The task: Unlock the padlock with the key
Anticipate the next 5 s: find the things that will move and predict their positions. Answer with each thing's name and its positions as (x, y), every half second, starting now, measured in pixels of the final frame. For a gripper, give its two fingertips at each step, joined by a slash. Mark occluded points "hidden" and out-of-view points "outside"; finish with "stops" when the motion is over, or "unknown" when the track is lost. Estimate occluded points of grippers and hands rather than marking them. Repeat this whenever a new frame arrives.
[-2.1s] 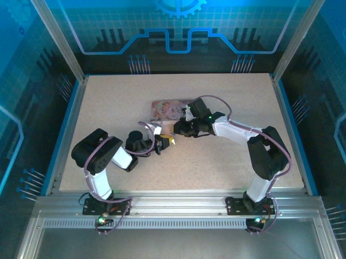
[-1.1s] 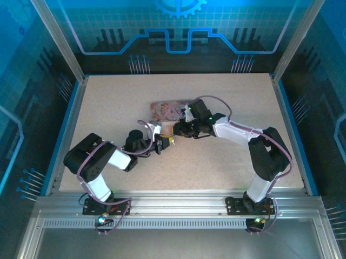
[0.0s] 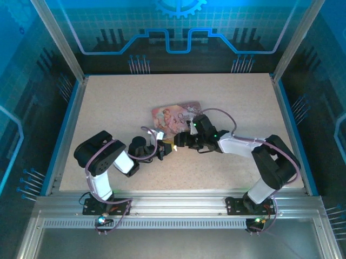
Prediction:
small blue padlock: (176, 142) (177, 142) (178, 142) (178, 142) (178, 141) (180, 142) (178, 142) (179, 143) (179, 144) (180, 146) (182, 146)
small silver key: (175, 147) (176, 148) (176, 148) (176, 147) (177, 147) (178, 148) (177, 148) (178, 149) (178, 150) (178, 152) (181, 153)
robot's left gripper: (174, 144)/(174, 144) (174, 145)/(174, 145) (175, 147)/(175, 147) (176, 148)/(176, 148) (175, 147)/(175, 147) (177, 149)/(177, 149) (176, 149)/(176, 149) (177, 150)/(177, 150) (177, 154)/(177, 154) (176, 155)/(176, 155) (177, 150)/(183, 156)
robot's right gripper: (175, 142)/(184, 143) (178, 141)/(186, 143) (180, 141)/(186, 146) (181, 145)/(186, 150) (179, 145)/(183, 150) (179, 144)/(183, 148) (179, 143)/(180, 144) (180, 144)/(180, 144) (180, 147)/(180, 147) (179, 148)/(179, 148) (184, 148)/(184, 148)

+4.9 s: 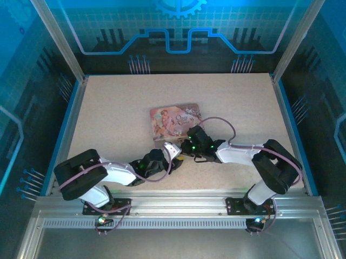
pink illustrated box: (176, 125) (179, 125) (186, 127) (190, 126) (193, 126) (194, 126) (195, 126) (195, 125) (192, 124) (184, 123) (184, 123)
small blue padlock: (181, 146) (185, 147) (194, 147) (203, 145) (207, 144) (209, 143) (210, 141) (210, 139) (208, 138) (198, 141) (197, 139)
small silver key: (180, 152) (183, 155) (192, 154) (201, 150) (206, 148) (208, 147) (208, 146) (208, 144) (206, 142) (197, 146) (196, 144)
robot's left gripper: (177, 152)/(182, 157) (168, 142)/(176, 148) (160, 127)/(171, 132) (163, 113)/(174, 116) (170, 111)/(179, 113) (173, 111)/(182, 114) (175, 111)/(184, 113) (175, 113)/(183, 115) (174, 113)/(182, 115) stops
robot's right gripper: (182, 148)/(182, 148) (188, 148)/(188, 148) (196, 148)/(196, 148) (205, 144)/(205, 144) (210, 143)/(210, 143) (211, 143)/(211, 143) (211, 142)/(211, 142) (215, 137)/(215, 137) (208, 139)/(208, 139) (203, 141)/(203, 141) (199, 137)/(199, 137)

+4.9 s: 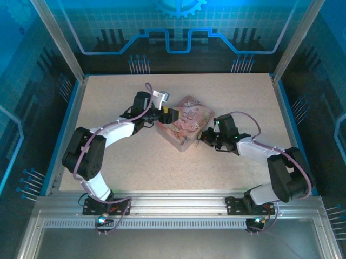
small blue padlock: (198, 139) (192, 138) (196, 142) (199, 142) (201, 139) (201, 138) (201, 138) (202, 137) (205, 136) (210, 138) (208, 145)
small silver key: (197, 144) (191, 144) (195, 147) (197, 148) (199, 144) (200, 143) (200, 143) (200, 141) (203, 140) (208, 143) (207, 151)
robot's left gripper: (171, 111)/(180, 114) (175, 115)/(184, 119) (181, 126)/(187, 131) (179, 120)/(188, 127) (180, 107)/(189, 113) (179, 106)/(187, 112) (180, 106)/(191, 112) (179, 108)/(189, 114) (179, 108)/(189, 114) (178, 108)/(189, 115) (177, 111)/(188, 119)
robot's right gripper: (201, 138)/(201, 138) (195, 138)/(195, 138) (198, 142)/(198, 142) (201, 142)/(201, 142) (202, 141)/(202, 141) (205, 138)/(205, 138) (204, 138)/(204, 138) (205, 137)/(205, 137) (207, 135)/(207, 135) (214, 139)/(214, 139) (213, 146)/(213, 146)

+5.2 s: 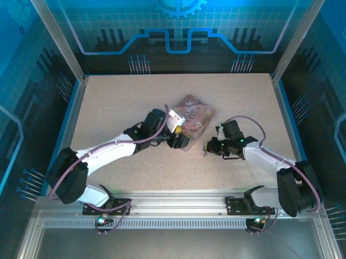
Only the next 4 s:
small blue padlock: (205, 148) (203, 151) (207, 153) (210, 153) stops
small silver key: (204, 154) (203, 156) (207, 158) (209, 158) stops
robot's left gripper: (181, 130)/(189, 138) (168, 147)/(178, 154) (165, 151)/(174, 157) (165, 151)/(174, 157) (143, 134)/(160, 141) (124, 117)/(142, 119) (118, 118)/(136, 120) (114, 122)/(132, 122) (114, 120)/(132, 120)
robot's right gripper: (207, 148)/(207, 148) (203, 151)/(203, 151) (209, 154)/(210, 154) (211, 152)/(219, 152) (220, 132)/(240, 133) (240, 130)/(260, 134) (235, 124)/(254, 127) (226, 119)/(245, 118) (227, 120)/(246, 119)

